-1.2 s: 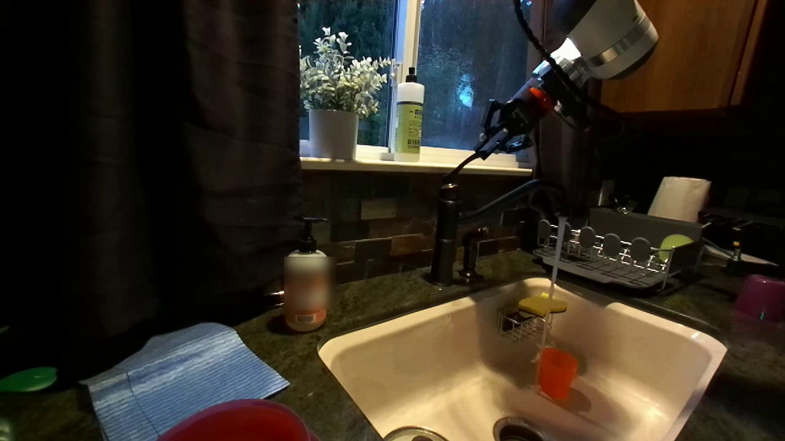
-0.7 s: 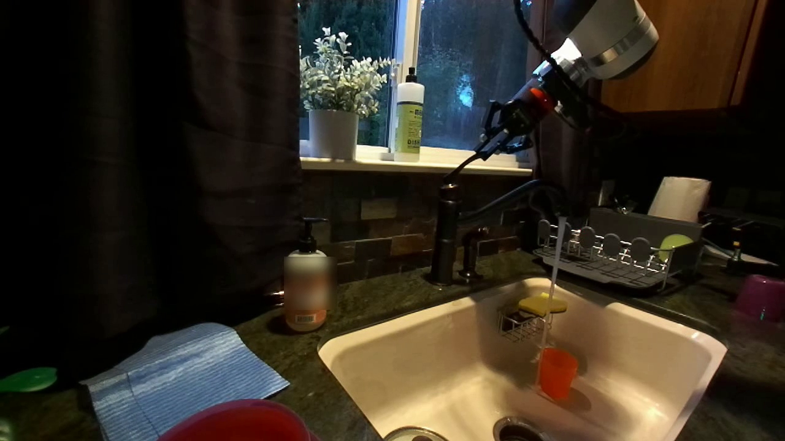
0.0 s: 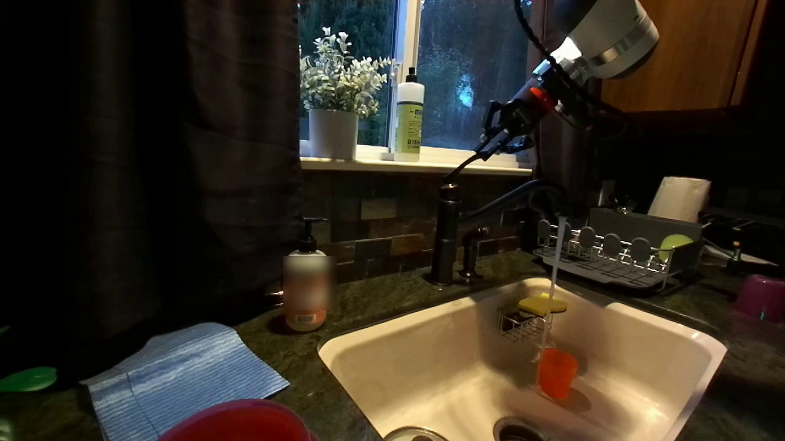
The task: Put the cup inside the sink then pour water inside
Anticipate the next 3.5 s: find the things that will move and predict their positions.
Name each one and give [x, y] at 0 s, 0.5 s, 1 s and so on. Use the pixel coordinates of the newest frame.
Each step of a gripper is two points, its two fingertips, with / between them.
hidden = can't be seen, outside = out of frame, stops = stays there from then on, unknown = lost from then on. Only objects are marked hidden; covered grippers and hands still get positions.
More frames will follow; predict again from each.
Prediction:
gripper: [483, 161]/[477, 155] [489, 168]/[478, 158] [523, 176]/[491, 159] [554, 158]/[518, 150] [586, 145]/[550, 141] [620, 146]/[584, 143] [635, 147]/[598, 142] [638, 149]/[600, 143]

